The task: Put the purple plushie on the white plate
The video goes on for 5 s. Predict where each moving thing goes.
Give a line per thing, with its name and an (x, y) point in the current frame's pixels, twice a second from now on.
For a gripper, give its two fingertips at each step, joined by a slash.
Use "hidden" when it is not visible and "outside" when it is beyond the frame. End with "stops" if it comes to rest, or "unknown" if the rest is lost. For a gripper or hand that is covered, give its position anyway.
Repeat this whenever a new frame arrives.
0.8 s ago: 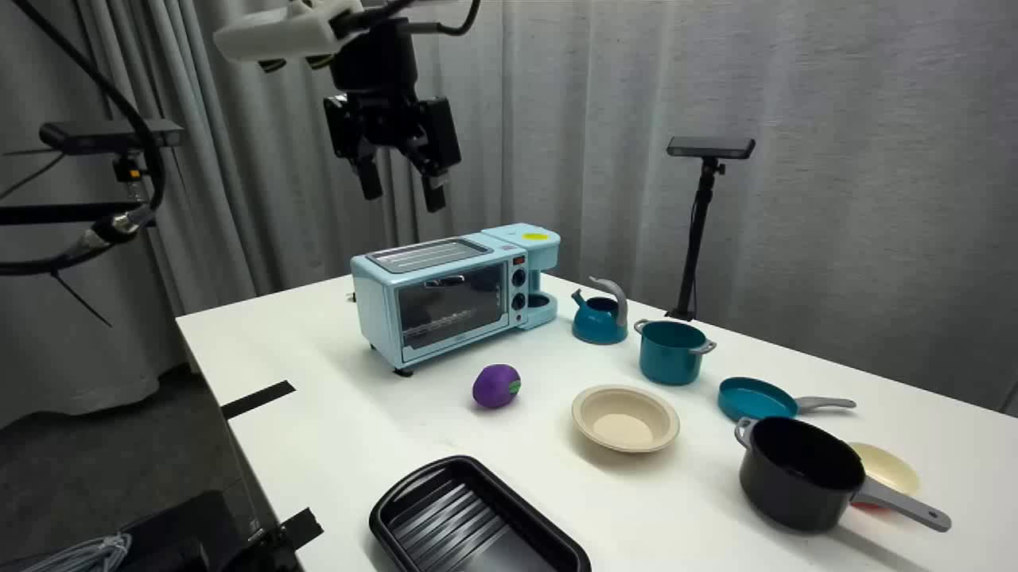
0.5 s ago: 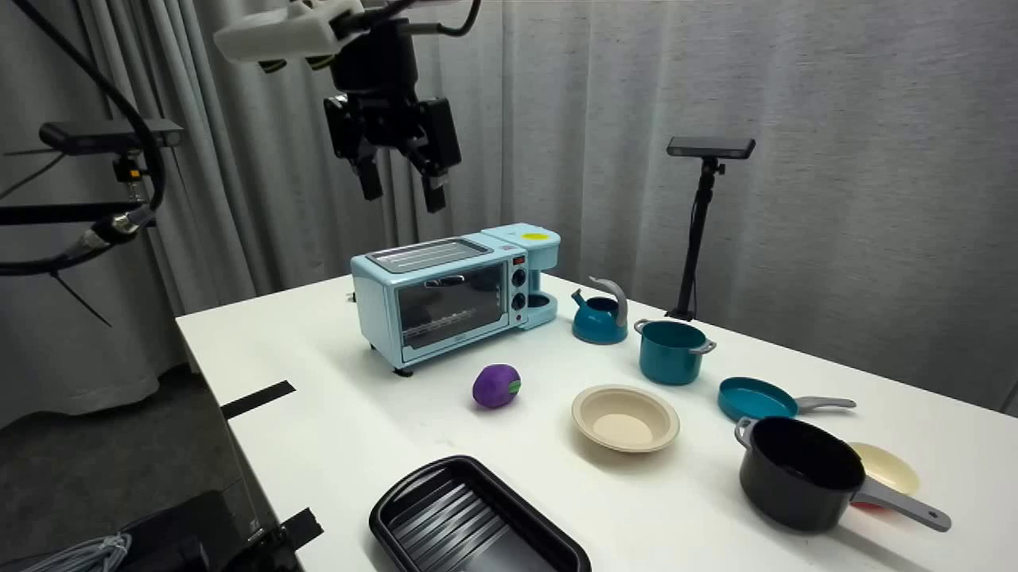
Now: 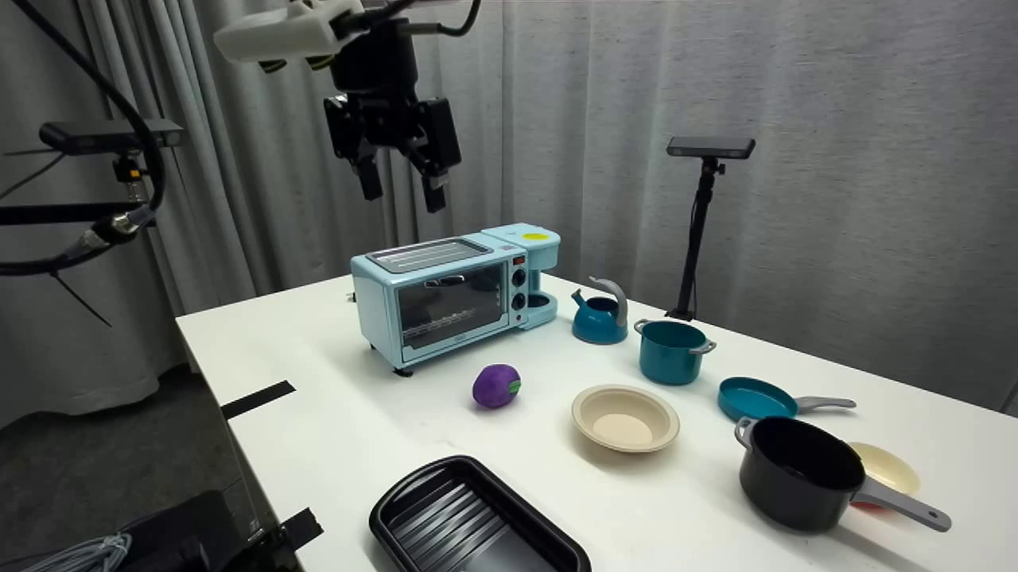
purple eggplant plushie: (496, 386) (496, 386) (496, 386) (496, 386) (496, 386) (496, 386) (496, 386) (494, 385) (493, 385) (535, 382) (584, 379)
gripper: (435, 209)/(376, 198) (435, 210)/(376, 199) (448, 244)/(391, 230) (491, 307)/(436, 293) (502, 334)/(450, 318) (506, 343)/(454, 327) (511, 365)/(463, 352) (517, 381)/(472, 366) (510, 388)/(478, 377) (530, 363)/(514, 360) (595, 346)/(581, 346)

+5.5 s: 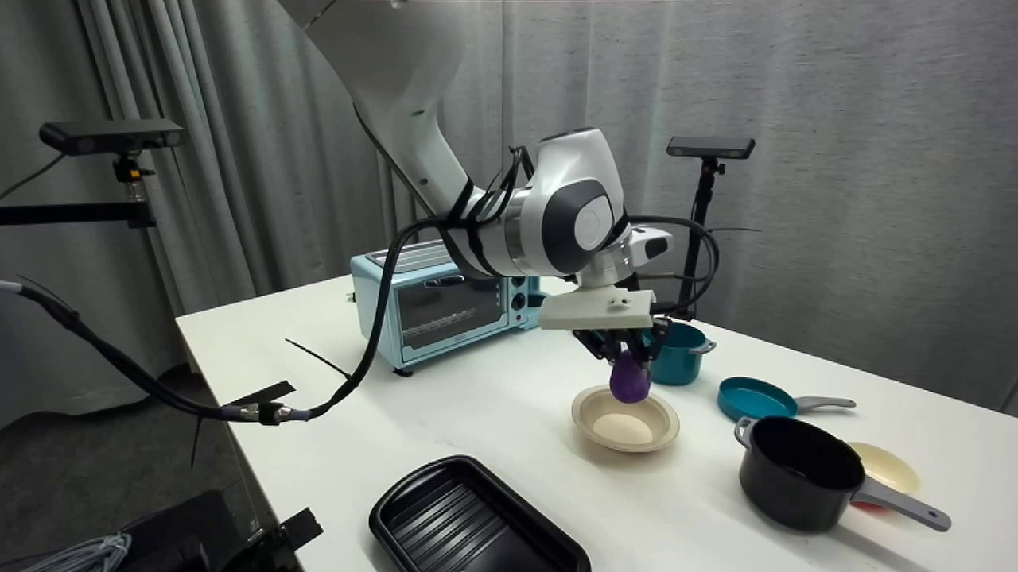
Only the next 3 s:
purple eggplant plushie: (630, 377) (631, 408) (635, 422) stops
gripper: (640, 378)/(624, 378) (638, 420)/(622, 417) (651, 427)/(622, 421) (672, 397)/(615, 389) (673, 340)/(618, 336) (669, 329)/(616, 324) (670, 331)/(616, 325)

